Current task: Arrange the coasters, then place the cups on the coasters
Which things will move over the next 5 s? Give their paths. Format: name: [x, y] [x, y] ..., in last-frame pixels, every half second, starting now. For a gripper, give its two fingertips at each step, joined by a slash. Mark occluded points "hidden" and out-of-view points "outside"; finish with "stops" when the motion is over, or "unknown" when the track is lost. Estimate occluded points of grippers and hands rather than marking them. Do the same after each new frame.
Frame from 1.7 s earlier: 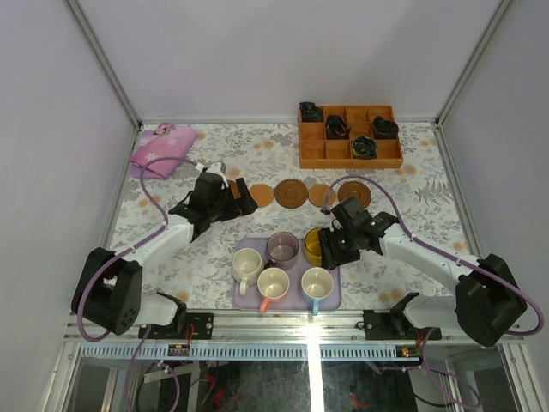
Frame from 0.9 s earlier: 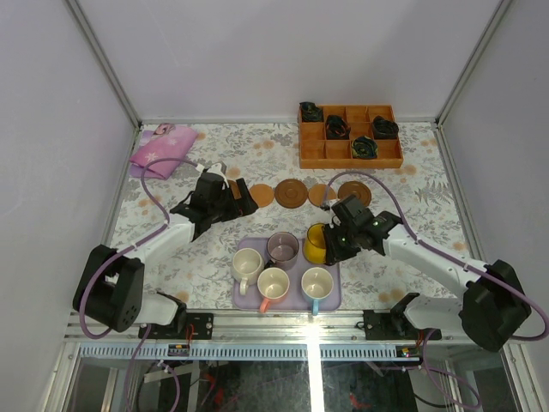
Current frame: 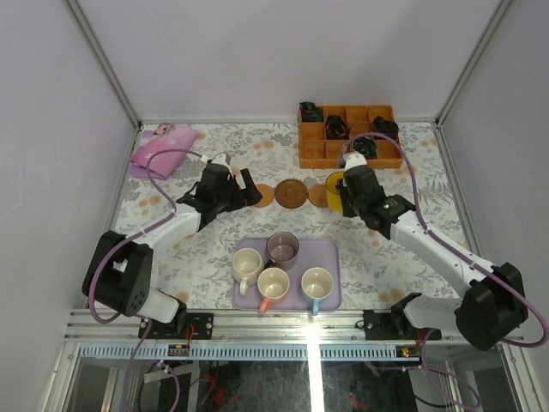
yellow mug: [339, 191] [352, 181] [355, 183] [356, 187] stops
robot's right gripper: [344, 203]/[349, 202] [357, 189]/[361, 188] [357, 195]/[362, 194] [359, 203]/[363, 203] [354, 211]/[370, 211] [350, 215]/[373, 215] [356, 220]/[368, 221] [364, 229]/[364, 229] [361, 226]/[361, 226] [360, 219]/[360, 219] [362, 220]/[362, 220]

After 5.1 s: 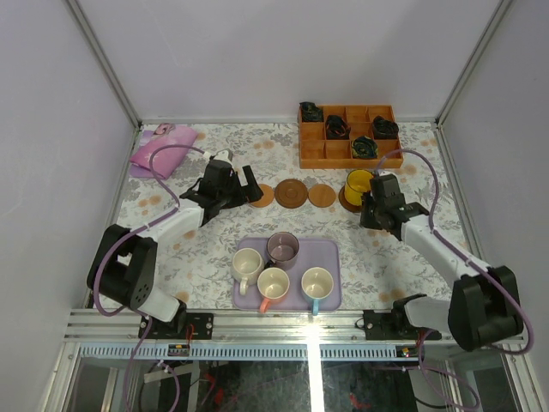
light blue mug: [317, 287] [317, 287] [317, 287] [317, 287] [320, 287] [317, 271] [314, 254] [317, 251] [317, 251] hidden [317, 251]
robot's left gripper: [239, 199]/[263, 192] [239, 198]/[263, 191] [238, 199]/[262, 194] [237, 204]/[261, 199] [237, 205]/[261, 199] stops
robot's right gripper: [362, 221]/[363, 221] [343, 242]/[366, 242] [329, 259]/[344, 255] [323, 276]/[333, 272] [333, 277]/[333, 277] [333, 250]/[334, 249] [324, 243]/[327, 241] [318, 242]/[337, 231] [314, 257]/[340, 247] [313, 270]/[332, 263] [317, 269]/[326, 267]

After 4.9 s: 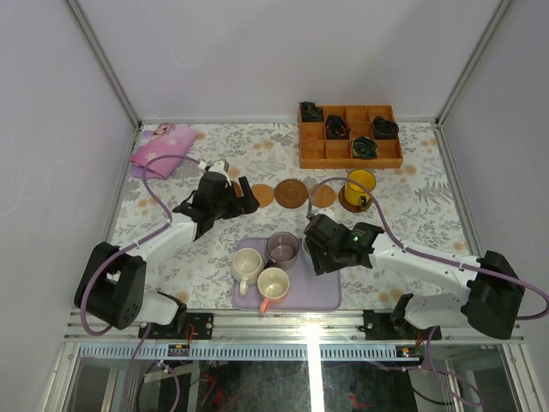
light blue mug: [317, 251] [318, 250] [322, 218] [326, 187] [323, 179] [323, 186] stops
robot's left gripper: [235, 208]/[259, 203] [235, 209]/[259, 204] [237, 200]/[261, 195] [239, 192]/[264, 187] [237, 192]/[262, 186] [237, 192]/[262, 186] stops
robot's right gripper: [315, 270]/[327, 266] [323, 268]/[327, 267] [323, 223]/[327, 223] [332, 199]/[336, 199] [323, 194]/[327, 194] [323, 200]/[327, 200] [326, 202]/[329, 202] [326, 202]/[330, 202] [322, 204]/[334, 203] [317, 203]/[335, 202] [323, 189]/[344, 188]

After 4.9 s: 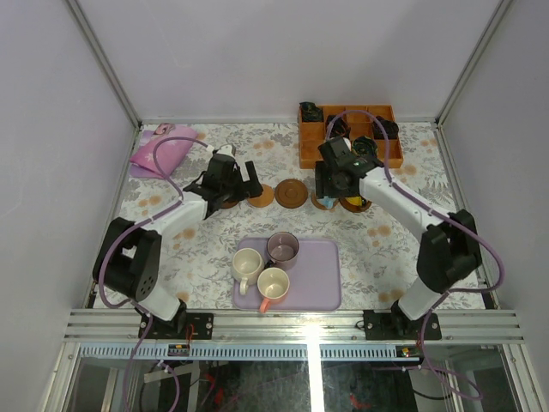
mauve mug with black handle: [282, 251] [282, 251] [282, 251] [282, 251] [282, 251] [285, 250] [295, 248] [302, 247] stops
robot's left gripper: [237, 193]/[261, 188] [237, 207]/[263, 204] [236, 227]/[262, 223] [233, 240]/[258, 234] [231, 244]/[255, 237] [230, 244]/[254, 236] [232, 241]/[257, 234] [236, 237]/[261, 231] [235, 235]/[261, 229] [234, 235]/[261, 230] [231, 239]/[258, 236]
robot's right gripper: [320, 195]/[340, 194] [315, 197]/[334, 194] [297, 225]/[312, 218] [292, 237]/[305, 229] [289, 244]/[301, 237] [295, 245]/[299, 242] [304, 239]/[307, 236] [313, 234]/[321, 224] [298, 234]/[325, 220] [297, 247]/[326, 238] [292, 264]/[321, 254]

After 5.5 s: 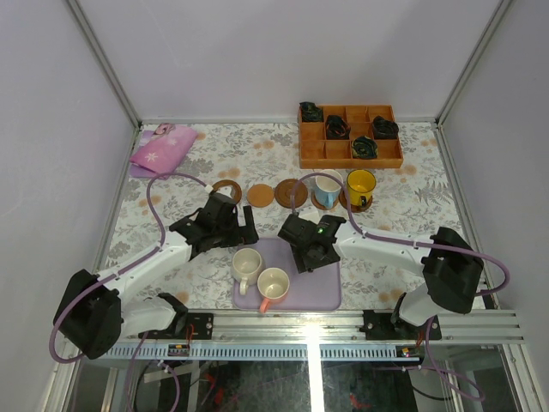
mauve mug with black handle: hidden [306, 245] hidden hidden hidden [292, 185] [291, 185] [291, 185] [291, 185] hidden hidden
robot's left gripper: [232, 241]/[259, 238] [232, 241]/[259, 238] [233, 240]/[260, 237] [229, 229]/[256, 224] [221, 216]/[247, 207] stops
robot's right gripper: [306, 267]/[326, 261] [314, 265]/[316, 264] [312, 256]/[316, 254] [298, 214]/[302, 213] [299, 198]/[303, 197] [300, 201]/[304, 199] [295, 199]/[299, 198] [294, 201]/[298, 200] [294, 202]/[298, 201] [289, 204]/[304, 202] [287, 209]/[300, 207]

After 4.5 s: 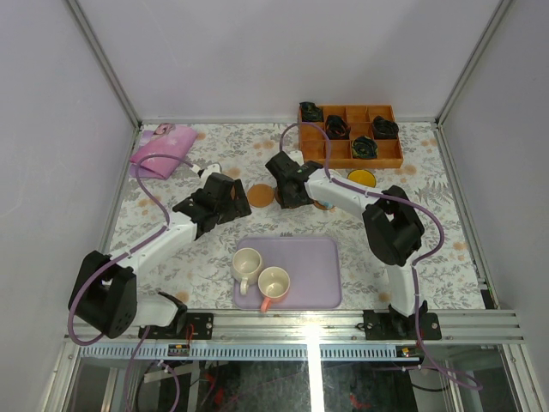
robot's left gripper: [220, 215]/[247, 208] [220, 215]/[247, 208] [220, 216]/[247, 208] [220, 216]/[247, 208] [219, 217]/[246, 209] [219, 217]/[246, 209] [219, 216]/[246, 209] [217, 223]/[246, 222] [240, 260]/[267, 263] [255, 302]/[283, 312] [257, 298]/[275, 304]
robot's right gripper: [290, 205]/[304, 202] [286, 209]/[300, 207] [284, 210]/[296, 208] [286, 209]/[304, 206] [281, 202]/[298, 198] [278, 204]/[295, 200] [276, 204]/[298, 200] [288, 198]/[312, 194] [299, 198]/[324, 194] [306, 200]/[331, 195] [308, 203]/[333, 199]

